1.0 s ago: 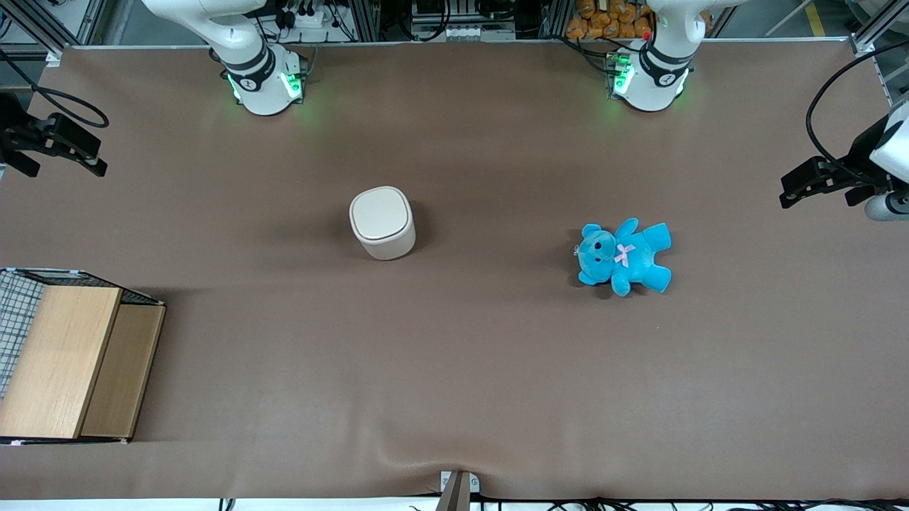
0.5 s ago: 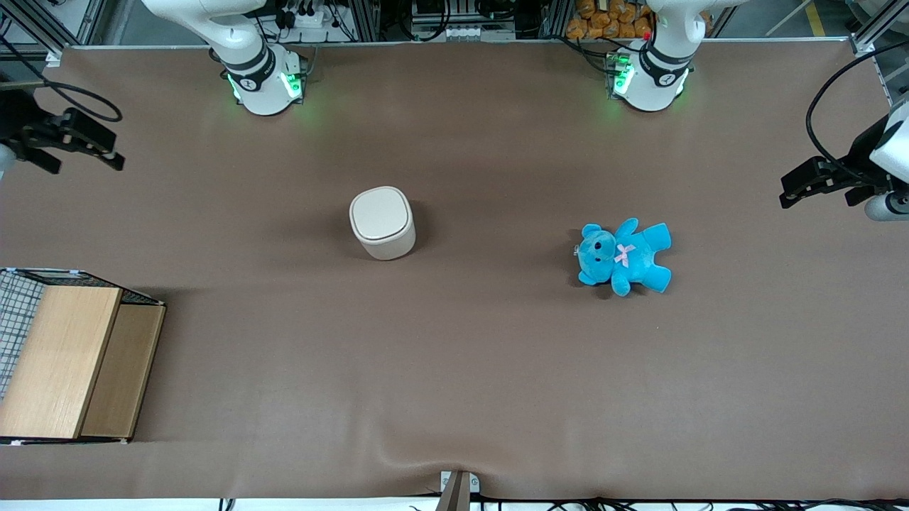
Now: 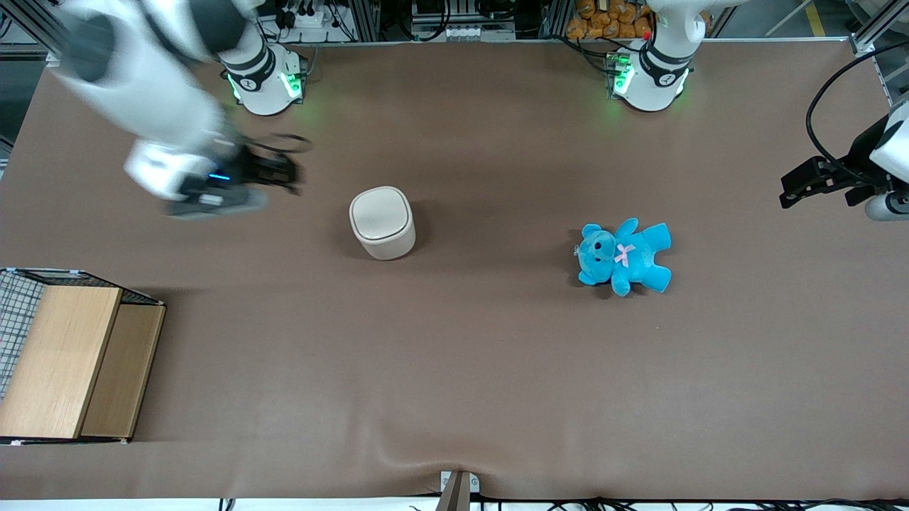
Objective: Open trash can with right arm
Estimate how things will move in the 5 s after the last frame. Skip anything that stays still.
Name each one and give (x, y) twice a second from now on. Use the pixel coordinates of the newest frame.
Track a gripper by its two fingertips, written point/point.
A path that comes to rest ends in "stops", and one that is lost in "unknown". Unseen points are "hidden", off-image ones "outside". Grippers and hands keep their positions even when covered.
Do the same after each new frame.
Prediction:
gripper: (239, 197)/(288, 188) (344, 210)/(370, 207) (370, 209)/(375, 209) (362, 210)/(362, 210) (360, 211)/(361, 211) (361, 215)/(362, 215) (362, 217)/(362, 217) (359, 217)/(359, 217) (310, 213)/(311, 213) (198, 200)/(199, 200) (106, 191)/(107, 191)

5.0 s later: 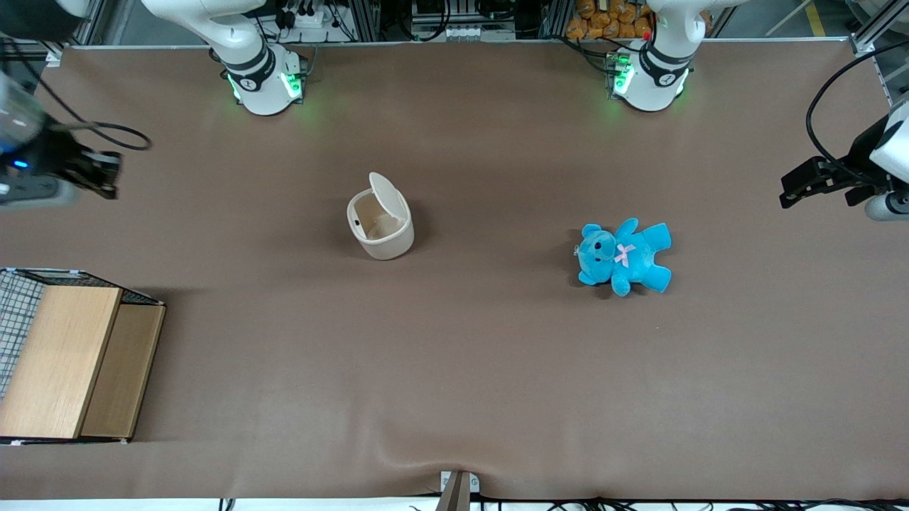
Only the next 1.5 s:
gripper: (112, 193)/(113, 193) (49, 177)/(81, 174) (24, 168)/(89, 160) (32, 163)/(94, 155)

